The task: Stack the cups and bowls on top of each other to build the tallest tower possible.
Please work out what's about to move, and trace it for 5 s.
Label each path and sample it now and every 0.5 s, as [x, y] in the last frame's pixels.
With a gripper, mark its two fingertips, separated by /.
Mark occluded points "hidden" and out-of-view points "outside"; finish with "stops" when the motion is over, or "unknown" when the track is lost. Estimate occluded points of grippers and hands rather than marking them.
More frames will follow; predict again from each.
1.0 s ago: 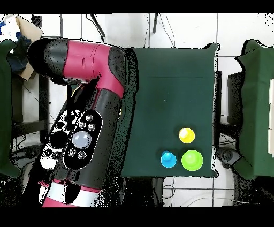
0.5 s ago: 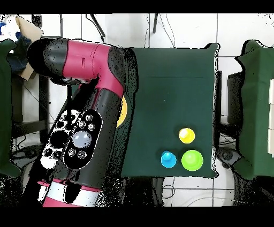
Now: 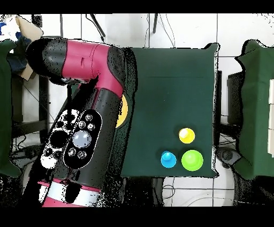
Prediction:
large orange bowl: [104, 110] [101, 109] [95, 105] [95, 101] [95, 100] [95, 100] [95, 100] [95, 100] [95, 100] hidden hidden
gripper: [98, 73]/[103, 82] [96, 72]/[100, 82] [94, 70]/[99, 80] [96, 65]/[101, 74] [97, 63]/[102, 72] [96, 63]/[101, 72] [96, 63]/[101, 72] [97, 63]/[101, 73] [98, 65]/[103, 75] stops

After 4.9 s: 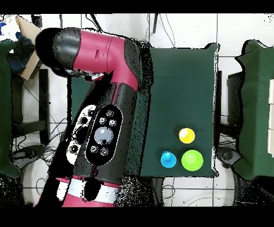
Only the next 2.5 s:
large orange bowl: hidden hidden hidden hidden [86, 149] [83, 160]
gripper: [99, 65]/[104, 75] [99, 65]/[103, 75] [99, 64]/[103, 74] [101, 65]/[106, 75] [106, 66]/[111, 76] [124, 59]/[129, 69]

